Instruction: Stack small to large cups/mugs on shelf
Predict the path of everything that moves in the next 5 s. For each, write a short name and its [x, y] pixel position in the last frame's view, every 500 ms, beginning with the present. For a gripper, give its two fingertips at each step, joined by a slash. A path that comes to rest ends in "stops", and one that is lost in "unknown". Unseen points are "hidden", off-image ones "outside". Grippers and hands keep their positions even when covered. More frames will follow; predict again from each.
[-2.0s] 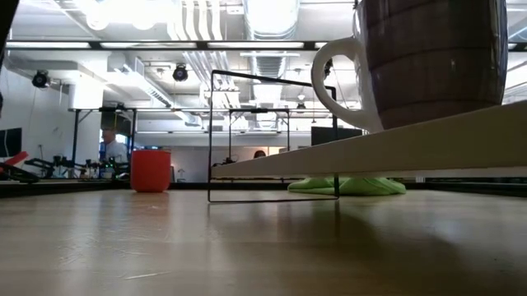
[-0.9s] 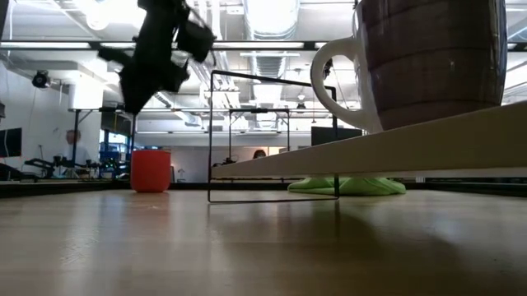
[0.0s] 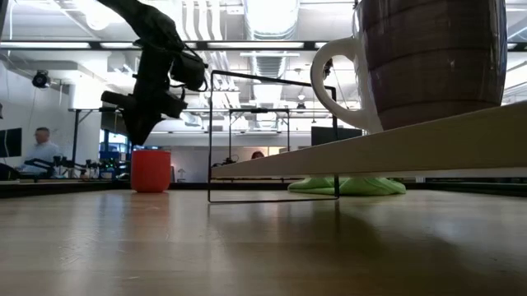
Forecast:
red mug: [151, 171] [151, 171] [165, 169] [165, 171] [165, 171] [166, 171] [168, 160] [171, 143] [180, 114] [212, 40] [248, 6]
robot's left gripper: [140, 143]/[136, 143] [142, 146]/[138, 146] [138, 152]/[134, 152] [152, 147]/[149, 148] [159, 148]/[155, 149] [162, 152]/[159, 153] [163, 155]/[162, 156] [165, 139]/[165, 139] [167, 103]/[167, 103] [191, 23]/[191, 23] outside

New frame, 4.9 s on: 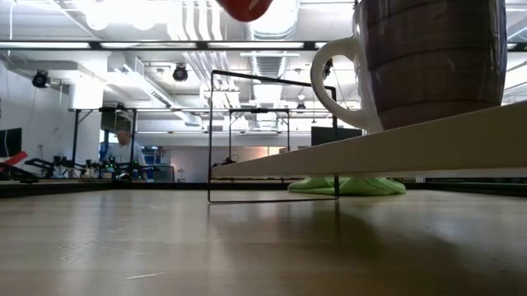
red mug: [243, 0] [266, 32] [274, 65] [281, 89] [286, 99] [290, 105] [295, 104] [304, 107] [310, 116] stops
robot's left gripper: outside [235, 4]/[235, 4] [249, 56]/[249, 56] [265, 50]/[265, 50] [265, 66]/[265, 66] [265, 72]/[265, 72] [264, 74]/[264, 74] [277, 72]/[277, 72] [285, 80]/[284, 79] [304, 70]/[303, 67] [294, 49]/[294, 46]
robot's right gripper: outside outside outside outside outside outside outside [373, 36]/[376, 43] [359, 66]/[363, 72] [354, 72]/[358, 77] [369, 86]/[372, 90]

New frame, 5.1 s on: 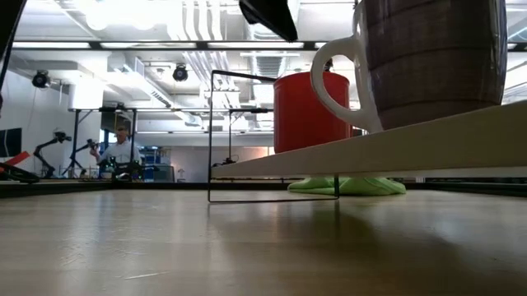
red mug: [312, 118] [312, 118] [312, 118] [315, 117] [321, 117] [330, 116] [333, 115] [333, 114] stops
robot's left gripper: [292, 38]/[291, 35] [260, 60]/[260, 60] [261, 70]/[261, 70] [262, 95]/[262, 95] [274, 94]/[274, 94] [285, 87]/[285, 87] [270, 91]/[270, 91] [273, 94]/[273, 94] [273, 96]/[273, 96] [284, 91]/[284, 91] [293, 99]/[293, 99]
robot's right gripper: [367, 87]/[371, 91] [364, 94]/[364, 94] [362, 102]/[362, 102] [360, 111]/[360, 111] [345, 111]/[345, 111] [335, 108]/[335, 108] [337, 114]/[337, 114] [332, 108]/[332, 108] [357, 102]/[357, 102] [345, 122]/[345, 122] [334, 123]/[334, 123]

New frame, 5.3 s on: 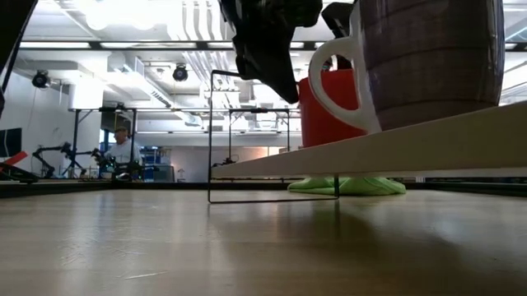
red mug: [338, 114] [345, 107] [346, 107] [346, 107] [346, 107] [346, 107] [346, 107] [348, 109] stops
robot's left gripper: [293, 98]/[293, 98] [297, 94]/[297, 94] [282, 82]/[282, 82] [289, 67]/[289, 67] [299, 69]/[299, 69] [301, 92]/[301, 92] [304, 94]/[304, 94] [298, 104]/[298, 104] [296, 85]/[296, 85] [297, 69]/[297, 69] [297, 68]/[297, 68]
robot's right gripper: [319, 114]/[319, 114] [305, 121]/[305, 121] [312, 116]/[312, 116] [343, 71]/[343, 71] [334, 54]/[334, 54] [340, 81]/[340, 81] [346, 93]/[346, 93] [345, 97]/[345, 97] [342, 98]/[342, 98] [330, 98]/[331, 98] [329, 96]/[329, 96]

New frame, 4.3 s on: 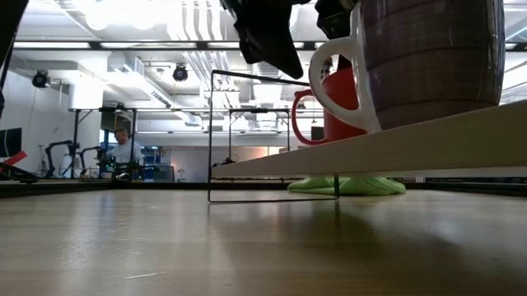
red mug: [352, 113] [350, 113] [348, 113] [341, 114] [335, 115] [329, 115] stops
robot's left gripper: [298, 72]/[298, 72] [297, 70]/[297, 70] [289, 67]/[289, 67] [286, 66]/[286, 66] [284, 65]/[284, 65] [274, 22]/[274, 22] outside outside outside outside outside
robot's right gripper: [334, 100]/[334, 100] [330, 98]/[330, 98] [321, 97]/[321, 97] [313, 95]/[313, 95] [303, 93]/[303, 93] [289, 46]/[289, 46] outside outside outside outside outside

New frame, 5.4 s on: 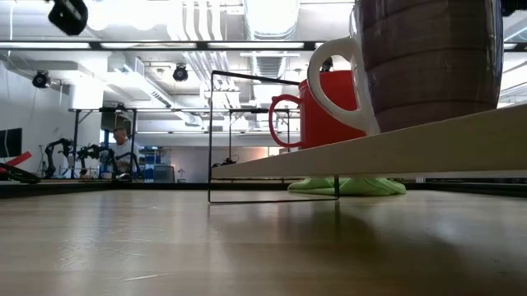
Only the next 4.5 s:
robot's left gripper: outside outside outside [101, 18]/[101, 18] [104, 23]/[104, 23] stops
robot's right gripper: outside outside [432, 7]/[432, 7] [431, 13]/[431, 13] [428, 33]/[428, 33] [429, 73]/[429, 73] stops

